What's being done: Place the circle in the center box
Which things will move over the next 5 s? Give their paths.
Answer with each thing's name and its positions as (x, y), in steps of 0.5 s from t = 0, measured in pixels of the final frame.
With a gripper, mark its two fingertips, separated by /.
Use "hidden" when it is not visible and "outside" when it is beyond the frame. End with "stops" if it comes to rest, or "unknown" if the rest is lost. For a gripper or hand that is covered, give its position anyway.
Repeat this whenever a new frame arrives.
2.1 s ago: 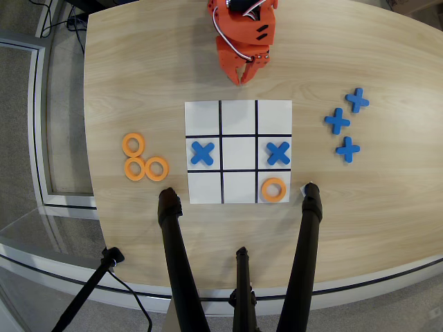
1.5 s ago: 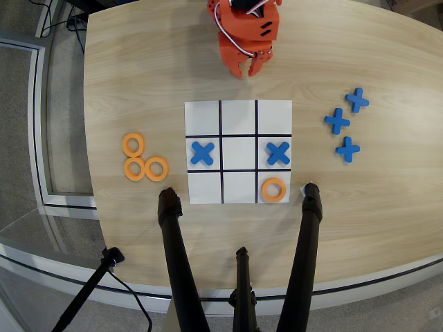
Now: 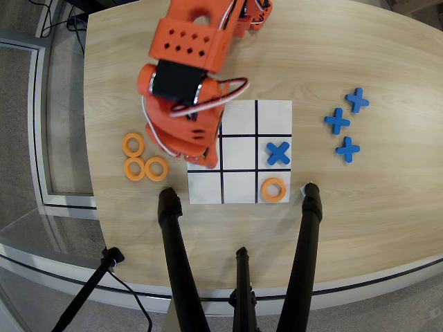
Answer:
gripper: (186, 155)/(211, 165) (167, 173)/(191, 185) (162, 170)/(183, 183) (160, 170)/(179, 183) (161, 171)/(180, 184) (164, 171)/(178, 181) (172, 164)/(186, 174) (172, 162)/(179, 167) (175, 155)/(177, 157) (166, 168)/(168, 170) (173, 181)/(175, 183)

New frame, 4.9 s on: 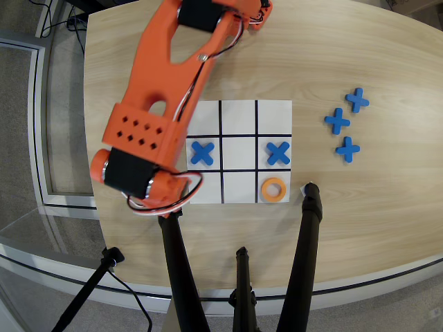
gripper: (164, 182)/(167, 184) (213, 168)/(216, 169) (250, 162)/(253, 163) (250, 153)/(252, 154) (247, 151)/(250, 152) (248, 155)/(250, 156) (249, 155)/(254, 157) (237, 168)/(246, 172) (233, 120)/(244, 123) (242, 96)/(252, 98) (242, 90)/(243, 90)

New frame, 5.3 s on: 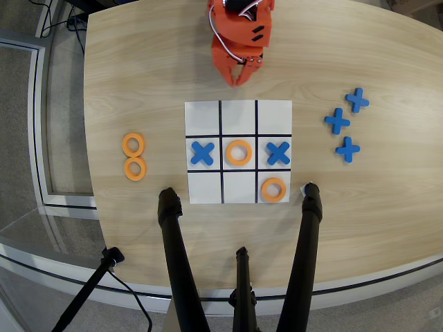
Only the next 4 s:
gripper: (235, 84)/(235, 84) (199, 70)/(199, 70) (173, 17)/(173, 17) stops

